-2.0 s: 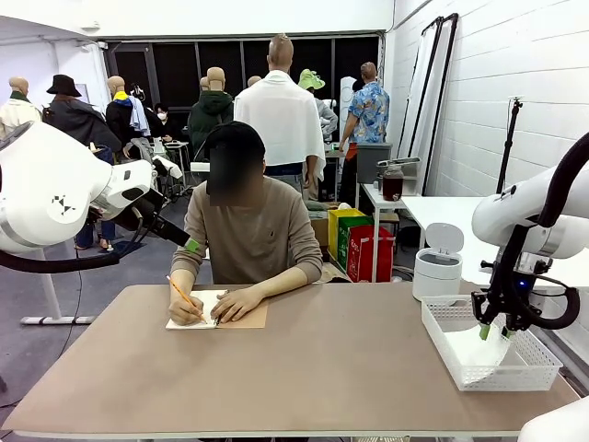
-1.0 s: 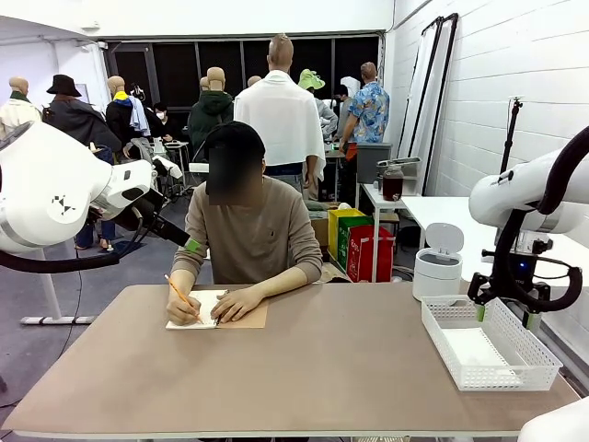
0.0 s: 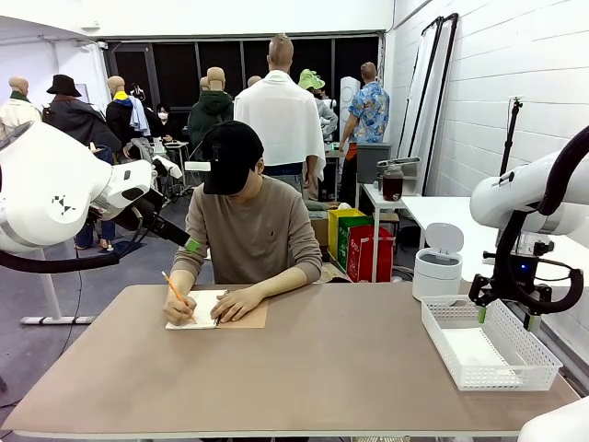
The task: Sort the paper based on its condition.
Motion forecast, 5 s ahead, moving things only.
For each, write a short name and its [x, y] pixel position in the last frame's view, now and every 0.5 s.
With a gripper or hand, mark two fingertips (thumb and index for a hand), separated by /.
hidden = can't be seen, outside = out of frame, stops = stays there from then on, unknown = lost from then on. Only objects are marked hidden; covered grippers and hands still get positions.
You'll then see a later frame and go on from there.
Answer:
orange pencil: [179, 297] [177, 298] [176, 298] [171, 298] [171, 298] [170, 298] [168, 298] [166, 298] stops
hand on the left: [193, 306]/[190, 314] [192, 306]/[189, 315] [191, 307]/[188, 315] [186, 307]/[183, 315] [186, 307]/[183, 315] [184, 307]/[181, 315] [182, 307]/[179, 315] [180, 307]/[177, 315] [179, 306]/[176, 314] stops
robot's right gripper: [521, 328]/[480, 320] [521, 326]/[479, 319] [493, 288]/[455, 287] [457, 265]/[428, 269] [450, 266]/[425, 270] [444, 260]/[420, 265] [413, 226]/[394, 239] [406, 224]/[390, 239] stops

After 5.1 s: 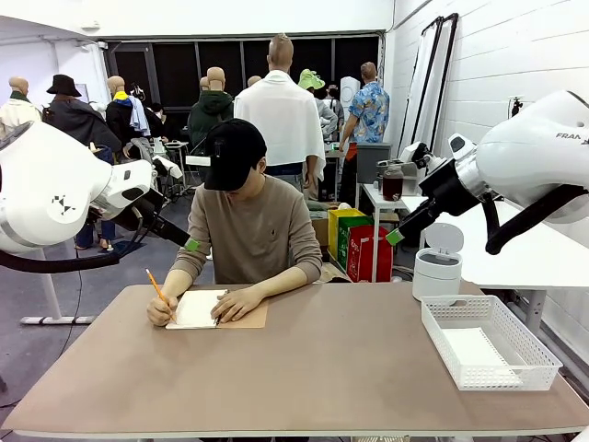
orange pencil: [162, 296] [160, 296] [158, 296] [179, 294] [234, 288] [277, 306] [285, 310] stops
white notebook page: [197, 309] [197, 309] [197, 309] [197, 309] [197, 309] [197, 309] [199, 305] [202, 302] [208, 293] [220, 278] [228, 265]
hand on the left: [176, 306]/[171, 315] [174, 306]/[169, 315] [172, 305]/[167, 314] [182, 302]/[176, 308] [217, 286]/[214, 294] [211, 306]/[211, 317] [213, 306]/[210, 319] [220, 306]/[211, 321] [229, 294]/[225, 307] [242, 273]/[244, 284] [251, 253]/[258, 262]
hand on the right: [217, 296]/[212, 316] [217, 296]/[212, 316] [217, 296]/[212, 316] [218, 289]/[214, 308] [237, 281]/[239, 292] [273, 300]/[279, 303] [263, 305]/[267, 312] [235, 306]/[235, 320] stops

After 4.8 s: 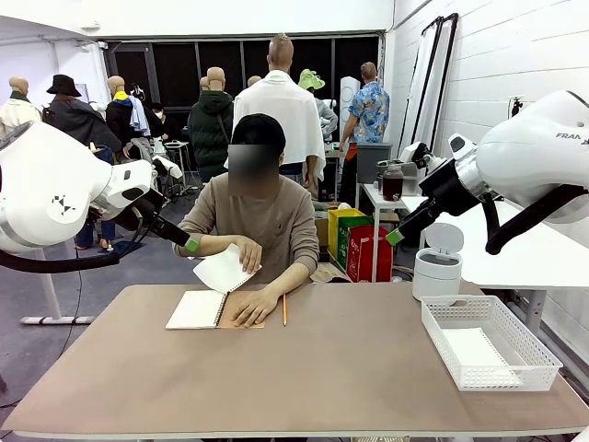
white notebook page: [226, 269] [229, 259] [231, 250] [229, 256] [225, 268] [229, 268] [237, 262] [235, 258] [229, 256] hidden hidden
hand on the left: [249, 261]/[256, 270] [250, 245]/[257, 253] [242, 237]/[248, 240] [229, 245]/[232, 248] [224, 256]/[226, 261] [224, 253]/[227, 262] [219, 249]/[227, 263] [228, 245]/[240, 261] stops
hand on the right: [235, 308]/[232, 320] [235, 308]/[232, 320] [237, 304]/[234, 317] [237, 282]/[236, 293] [237, 265]/[236, 272] [245, 263]/[240, 271] [250, 254]/[242, 265] [245, 252]/[236, 260] [240, 242]/[240, 253] [233, 238]/[230, 254] [232, 243]/[226, 257]

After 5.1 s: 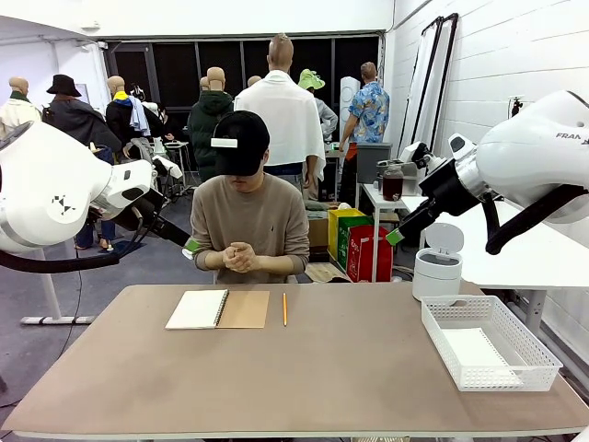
orange pencil: [284, 309] [284, 309] [284, 309] [284, 309] [284, 309] [283, 309] [283, 309] [244, 275] [202, 265] [185, 285] [185, 293]
hand on the left: [232, 248]/[242, 257] [227, 247]/[239, 258] [215, 253]/[228, 265] [209, 259]/[222, 268] [211, 260]/[223, 267] [218, 259]/[225, 268] [224, 257]/[227, 269] [228, 256]/[228, 272] [204, 263]/[204, 276] [196, 293]/[196, 299] [198, 302]/[197, 307]
hand on the right: [232, 244]/[225, 258] [237, 240]/[223, 253] [248, 248]/[237, 259] [280, 277]/[286, 291] [303, 300]/[320, 313] [294, 299]/[308, 307] [284, 298]/[295, 301] [253, 265]/[253, 274] [234, 270]/[230, 280] [216, 290]/[209, 306] [213, 295]/[205, 312]
robot's right gripper: [406, 224]/[390, 238] [406, 224]/[390, 238] [406, 224]/[390, 238] [406, 224]/[390, 238] [406, 224]/[390, 238] [406, 224]/[390, 238] [406, 224]/[390, 238] [402, 225]/[386, 240] [376, 235]/[361, 253] [364, 252]/[351, 272] [364, 252]/[351, 271]

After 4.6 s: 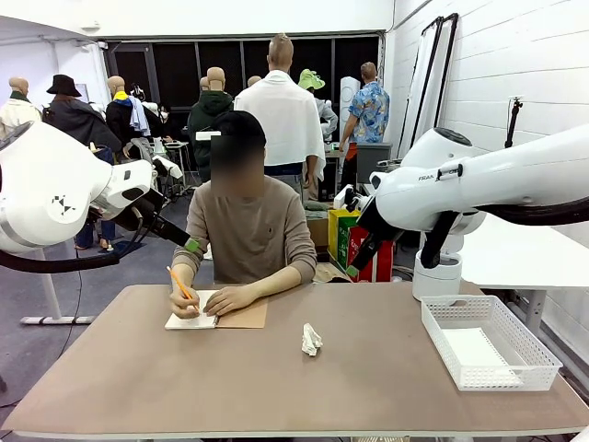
orange pencil: [183, 290] [185, 294] [187, 297] [188, 300] [187, 299] [186, 299] [184, 299] [181, 298] [179, 297] [174, 297] [172, 297]
hand on the left: [196, 300]/[195, 305] [198, 302]/[197, 308] [201, 304]/[200, 311] [202, 305]/[201, 313] [200, 304]/[199, 313] [198, 306]/[197, 314] [197, 305]/[195, 313] [194, 305]/[192, 313] [192, 304]/[190, 312] [187, 304]/[185, 312] [185, 304]/[182, 312]
robot's right gripper: [365, 251]/[351, 270] [364, 252]/[350, 271] [346, 268]/[333, 287] [334, 288]/[321, 307] [331, 291]/[318, 310] [329, 295]/[316, 314] [323, 311]/[309, 330] [321, 319]/[308, 336] [317, 324]/[305, 342] [315, 329]/[305, 343] [313, 334]/[307, 341]

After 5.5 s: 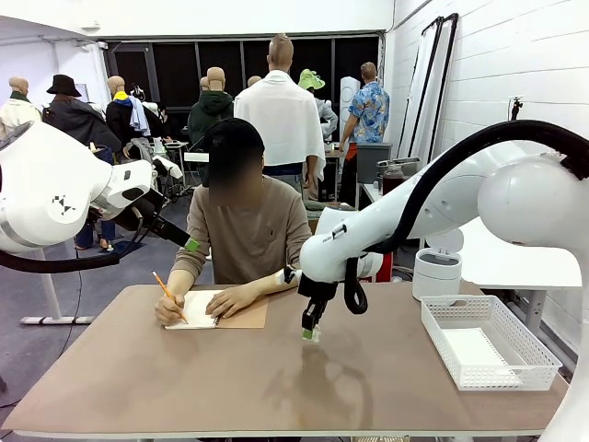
orange pencil: [170, 297] [167, 297] [164, 296] [161, 296] [158, 296] [161, 295] [196, 294] [237, 301] [277, 308] [285, 309] [285, 309]
white notebook page: [312, 331] [349, 264] [355, 254] [369, 237] [396, 232] [412, 233] [418, 234] [425, 237] [432, 241] hidden hidden
hand on the left: [183, 304]/[180, 312] [179, 305]/[176, 313] [177, 305]/[173, 313] [174, 305]/[170, 313] [171, 304]/[166, 313] [168, 302]/[160, 309] [188, 299]/[181, 305] [197, 304]/[193, 313] [206, 309]/[206, 321] [213, 308]/[209, 321] [219, 304]/[210, 320]
hand on the right: [214, 295]/[206, 313] [214, 295]/[206, 313] [214, 295]/[206, 313] [214, 295]/[206, 313] [214, 295]/[206, 313] [214, 292]/[207, 312] [221, 284]/[217, 300] [248, 293]/[250, 302] [276, 301]/[282, 304] [262, 303]/[267, 310] [238, 304]/[239, 317]
robot's right gripper: [316, 322]/[310, 329] [352, 264]/[344, 270] [360, 252]/[352, 257] [368, 239]/[358, 244] [405, 229]/[392, 232] [424, 233]/[411, 234] [424, 233]/[411, 234] [433, 239]/[420, 239] [438, 244]/[425, 243] [440, 250]/[427, 249] [445, 253]/[432, 252]

